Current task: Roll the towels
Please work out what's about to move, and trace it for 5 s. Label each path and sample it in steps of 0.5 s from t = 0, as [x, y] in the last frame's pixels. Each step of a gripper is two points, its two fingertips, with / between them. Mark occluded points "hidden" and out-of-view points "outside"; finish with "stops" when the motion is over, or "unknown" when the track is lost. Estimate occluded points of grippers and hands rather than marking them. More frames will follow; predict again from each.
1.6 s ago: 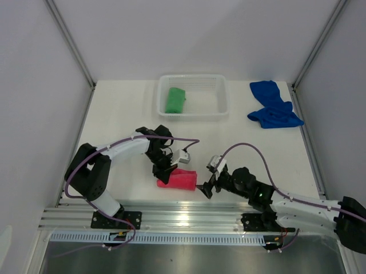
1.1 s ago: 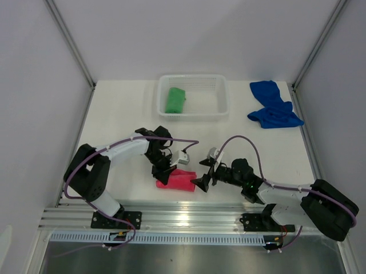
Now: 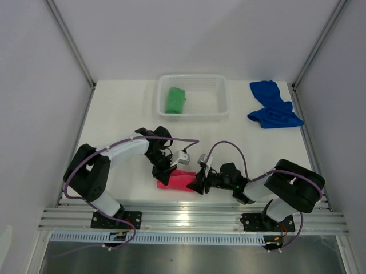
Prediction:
pink towel: [177, 180] [179, 180] [181, 179] [183, 177] [186, 175] [183, 173] stops
robot's left gripper: [167, 184]/[167, 184] [166, 174]/[167, 180] [169, 179]/[169, 179] [168, 181]/[169, 183] [169, 175]/[170, 176] [165, 169]/[166, 171] [178, 160]/[178, 169] [186, 163]/[184, 178] [186, 165]/[183, 180] [186, 164]/[181, 182] [184, 165]/[182, 177]
robot's right gripper: [186, 185]/[189, 180] [191, 182]/[192, 181] [192, 181]/[192, 180] [192, 181]/[193, 180] [196, 176]/[197, 176] [194, 173]/[195, 173] [192, 170]/[194, 170] [192, 170]/[193, 170] [192, 170]/[193, 170] [192, 169]/[195, 169] [198, 162]/[205, 162]

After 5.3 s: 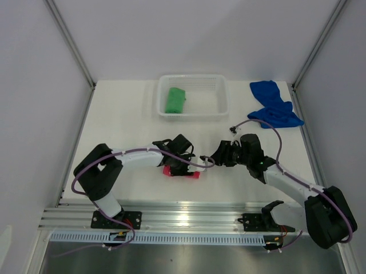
pink towel: [181, 170] [176, 170] [176, 170] [176, 170] [176, 169] [176, 169] [176, 169] [176, 168] [176, 168] stops
robot's left gripper: [183, 167]/[182, 175] [178, 166]/[178, 174] [177, 166]/[177, 175] [176, 163]/[176, 178] [175, 161]/[175, 179] [158, 146]/[165, 164] [140, 160]/[147, 179] [109, 135]/[124, 155] [167, 182]/[160, 193] [169, 181]/[163, 188] [162, 173]/[156, 181]
robot's right gripper: [208, 159]/[215, 159] [212, 160]/[219, 155] [203, 174]/[207, 163] [202, 172]/[206, 160] [202, 172]/[207, 161] [187, 160]/[192, 145] [177, 174]/[177, 156] [178, 177]/[178, 160] stops

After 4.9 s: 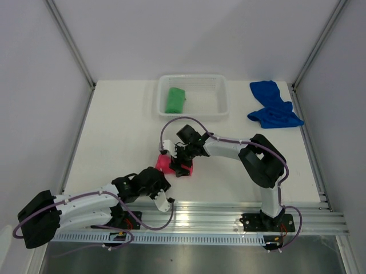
pink towel: [174, 166] [174, 165] [172, 163] [172, 163] [172, 162] [174, 158] [180, 152] [184, 144] [187, 105] [192, 79] [191, 92]
robot's left gripper: [163, 174]/[157, 182] [162, 170]/[156, 180] [145, 172]/[145, 186] [126, 161]/[134, 175] [112, 157]/[125, 166] [110, 150]/[125, 155] [110, 149]/[125, 153] [110, 148]/[125, 153] [111, 148]/[126, 152] [112, 142]/[126, 146] [112, 142]/[127, 146]
robot's right gripper: [177, 176]/[177, 163] [175, 175]/[178, 161] [168, 171]/[175, 157] [168, 170]/[174, 159] [169, 165]/[173, 160] [170, 160]/[175, 157] [178, 154]/[183, 151] [180, 146]/[186, 144] [180, 114]/[186, 113] [190, 85]/[196, 85] [191, 102]/[196, 102]

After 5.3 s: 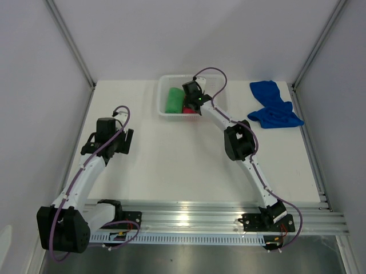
robot's right gripper: [189, 104]/[195, 105] [185, 103]/[196, 105] [185, 101]/[198, 102] [184, 101]/[199, 102] [185, 105]/[198, 105] [187, 107]/[196, 107] [185, 107]/[199, 106] [184, 98]/[199, 98] [201, 89]/[201, 89] [205, 97]/[205, 97] [201, 93]/[201, 93]

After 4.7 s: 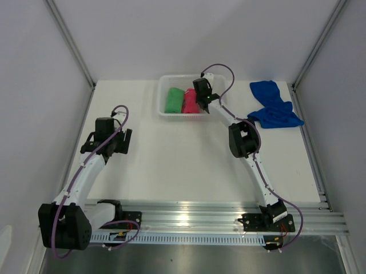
blue towel: [274, 108] [274, 108] [274, 108] [274, 108] [274, 108] [274, 108] [274, 107] [258, 107] [211, 134] [167, 168] [182, 165]
robot's left gripper: [112, 143]/[126, 146] [111, 143]/[125, 146] [110, 143]/[125, 146] [109, 143]/[124, 146] [111, 143]/[125, 146] [112, 143]/[126, 147] [112, 144]/[127, 148] [114, 144]/[128, 148] [112, 143]/[127, 147] [107, 143]/[122, 147] [121, 144]/[133, 150]
robot's right gripper: [203, 99]/[203, 99] [199, 94]/[199, 94] [202, 98]/[202, 98] [209, 78]/[210, 78] [244, 73]/[260, 75] [254, 117]/[267, 121] [261, 119]/[261, 119] [252, 111]/[252, 111] [200, 122]/[200, 122] [144, 138]/[144, 138] [213, 143]/[223, 144]

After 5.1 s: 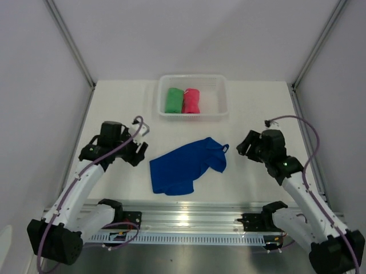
blue towel: [186, 164] [186, 164] [186, 164] [185, 164] [184, 162] [178, 149] [169, 152] [181, 163] stops
robot's left gripper: [134, 149]/[144, 158] [148, 178]/[152, 196] [152, 171]/[156, 187] [154, 179]/[157, 196] [157, 181]/[158, 183] [124, 130]/[124, 130] [124, 146]/[124, 146] [134, 150]/[134, 150] [139, 128]/[146, 142] [158, 183]/[155, 198] [159, 187]/[158, 196]
robot's right gripper: [236, 147]/[247, 151] [216, 165]/[227, 166] [214, 163]/[225, 165] [217, 162]/[217, 162] [217, 149]/[217, 149] [209, 118]/[209, 118] [216, 130]/[216, 130] [227, 137]/[227, 137] [236, 139]/[246, 142] [229, 168]/[238, 169] [225, 165]/[233, 167]

